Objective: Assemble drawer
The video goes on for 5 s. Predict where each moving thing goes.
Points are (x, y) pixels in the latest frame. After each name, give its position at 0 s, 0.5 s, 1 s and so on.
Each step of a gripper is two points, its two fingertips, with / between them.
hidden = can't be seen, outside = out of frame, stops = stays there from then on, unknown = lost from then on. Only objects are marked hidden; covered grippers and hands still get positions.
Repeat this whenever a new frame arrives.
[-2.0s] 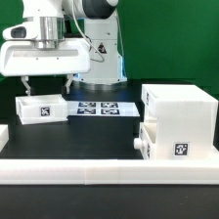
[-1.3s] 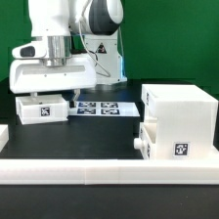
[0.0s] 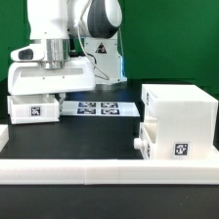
white drawer with knob: (34, 109) (35, 103) (49, 100) (63, 101) (69, 105) (80, 109) (95, 111) (103, 114) (106, 116) (108, 119) (113, 121)
gripper: (53, 112)/(54, 111) (52, 105)/(54, 105) (73, 102)/(75, 102) (84, 103)/(86, 102) (89, 106)/(91, 105) (91, 108)/(92, 108) (97, 110)/(98, 110) (103, 112)/(103, 112) (110, 115)/(110, 114) (108, 115)/(108, 114) (113, 117)/(114, 116)

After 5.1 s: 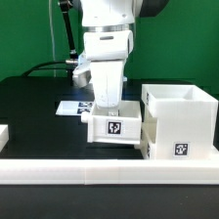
white drawer with knob: (115, 121) (118, 121) (121, 120) (125, 120) (127, 120) stops
gripper: (113, 117)/(114, 117) (119, 115)/(119, 115) (118, 116)/(118, 116) (121, 117)/(121, 116) (124, 117)/(124, 117) stops

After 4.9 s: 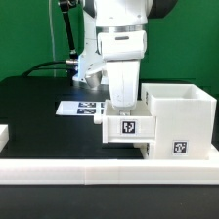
gripper: (125, 118)/(125, 117) (124, 118)/(124, 117) (124, 118)/(124, 117) (122, 118)/(122, 117) (122, 118)/(122, 117) (123, 119)/(123, 118) (124, 118)/(123, 118) (124, 119)/(123, 118) (128, 118)/(124, 109) (107, 93)/(104, 86) (69, 112)/(68, 102)

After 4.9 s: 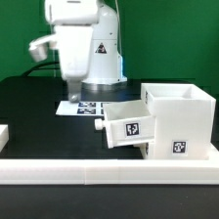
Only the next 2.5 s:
white drawer with knob: (129, 123) (129, 123) (130, 123) (148, 120) (170, 121) (167, 123)
gripper: (73, 103)/(70, 94) (75, 136)/(73, 122) (90, 139)/(88, 124) (107, 132)/(109, 117) (131, 126)/(130, 112) (125, 125)/(126, 111)

